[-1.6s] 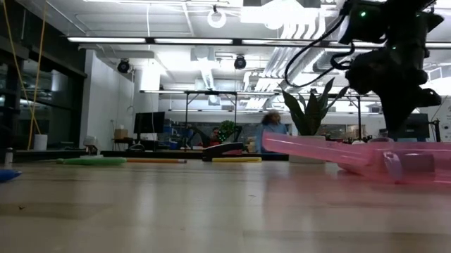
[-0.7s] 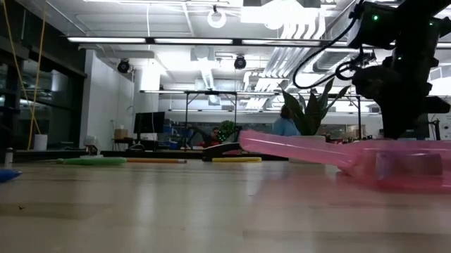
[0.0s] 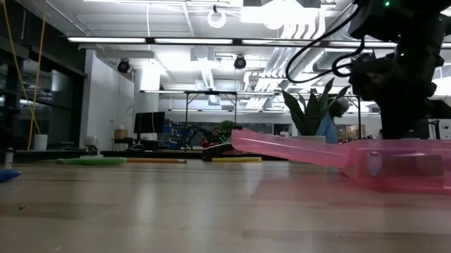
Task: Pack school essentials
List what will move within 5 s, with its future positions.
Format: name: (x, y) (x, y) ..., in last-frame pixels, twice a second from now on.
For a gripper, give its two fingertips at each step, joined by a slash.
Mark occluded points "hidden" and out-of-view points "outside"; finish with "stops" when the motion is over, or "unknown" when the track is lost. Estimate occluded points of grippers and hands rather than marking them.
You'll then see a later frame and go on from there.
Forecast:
translucent pink pencil box: (361, 160) (357, 160) (353, 161) (350, 161) (349, 161) (349, 161) (345, 161) (342, 161) stops
purple-handled scissors: (373, 154) (369, 155) (365, 155) (362, 156) (362, 156) (366, 155) (370, 142) (374, 129) (377, 125) (376, 133) (372, 135)
robot's right gripper: (388, 146)/(388, 146) (382, 138)/(382, 138) (368, 92)/(368, 92) (402, 117)/(383, 123) (387, 166)/(349, 158) (372, 164)/(354, 160) (363, 149)/(355, 148) (346, 108)/(339, 109) (362, 139)/(355, 139) (363, 142)/(355, 142) (353, 145)/(346, 145)

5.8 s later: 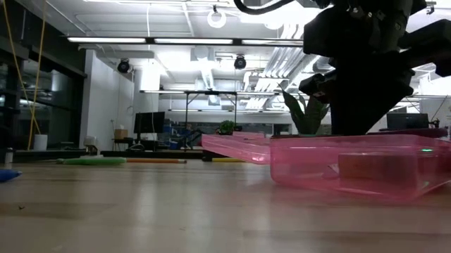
purple-handled scissors: (366, 135) (358, 155) (359, 155) (362, 154) (362, 154) (359, 155) stops
robot's left gripper: outside outside outside outside outside outside outside outside (163, 7)/outside (147, 71)/(154, 64) (112, 145)/(117, 145)
robot's right gripper: (349, 142)/(339, 142) (372, 135)/(351, 136) (403, 129)/(402, 129) (388, 128)/(388, 128) (405, 143)/(405, 143) (400, 132)/(400, 132) (339, 94)/(339, 94) (271, 21)/(271, 21) (266, 18)/(266, 18) (276, 20)/(279, 30) (278, 21)/(282, 32)

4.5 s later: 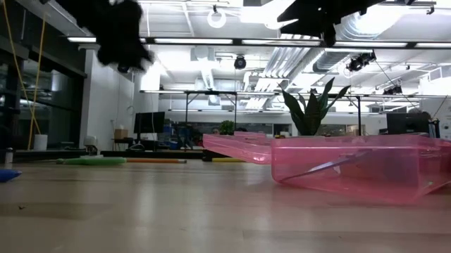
green-handled scissors: (83, 161) (83, 161) (83, 161) (84, 161) (85, 161) (122, 108) (167, 41) (187, 12) (248, 5) (357, 17) (346, 60)
robot's left gripper: (147, 71)/(154, 64) (112, 145)/(117, 145) (109, 159)/(112, 162) (116, 150)/(119, 151) (110, 160)/(113, 162) (118, 154)/(118, 155) (188, 37)/(188, 34) outside outside outside (370, 35)/(375, 30)
robot's right gripper: (276, 20)/(279, 30) (278, 21)/(282, 32) (279, 23)/(282, 34) (279, 24)/(283, 35) (279, 24)/(283, 36) (279, 26)/(283, 37) (291, 20)/(293, 32) (294, 6)/(294, 21) outside outside outside

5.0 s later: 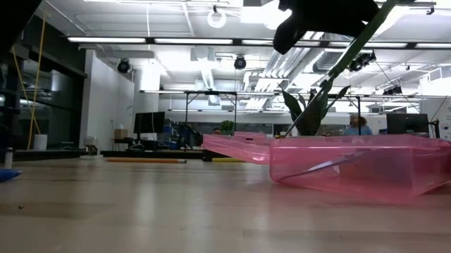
translucent pink pencil box: (338, 162) (337, 162) (288, 162) (269, 162) stops
purple-handled scissors: (357, 155) (354, 155) (285, 150) (271, 150) stops
green-handled scissors: (346, 60) (348, 78) (273, 116) (275, 138) (268, 143) stops
robot's left gripper: (370, 35)/(375, 30) (372, 51)/(378, 46) (308, 101)/(311, 99) (298, 106)/(303, 101) (282, 44)/(288, 30) outside outside outside outside outside outside
robot's right gripper: outside outside outside outside outside outside outside outside outside/(439, 21) outside outside

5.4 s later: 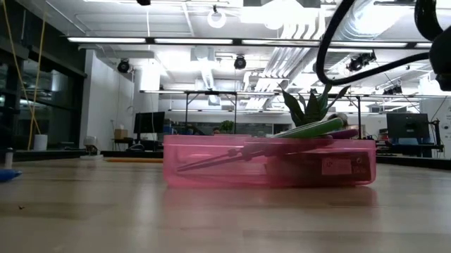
translucent pink pencil box: (269, 162) (269, 162) (269, 162) (269, 162) (269, 162) (269, 162) (269, 162) (269, 162) (269, 162) (275, 161) (279, 161)
pink pen: hidden hidden hidden hidden hidden (316, 24) (293, 27) (280, 27) (266, 65) (258, 101) (255, 112)
robot's right gripper: outside outside outside outside outside (282, 11)/(282, 11) (287, 3)/(286, 3) (276, 2)/(276, 2) (261, 50)/(261, 50) (260, 112)/(260, 112) (259, 116)/(259, 116)

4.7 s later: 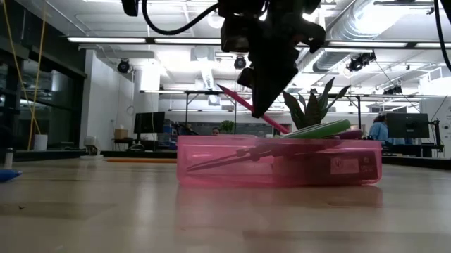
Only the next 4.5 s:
pink pen: (255, 110) (253, 123) (247, 167) stops
orange pencil: (145, 160) (145, 160) (145, 160) (145, 160) (145, 160) (145, 160) (145, 160) (145, 159) (146, 152) (146, 145)
robot's left gripper: outside outside outside outside outside outside (162, 81)/(168, 77) (150, 143)/(151, 143) (142, 162)/(140, 162) (142, 157)/(142, 157)
robot's right gripper: (259, 114)/(259, 114) (258, 116)/(258, 117) (268, 115)/(261, 118) (311, 79)/(306, 90) outside/(279, 0) outside outside/(278, 3) outside/(279, 7) outside/(278, 11) outside/(278, 12)

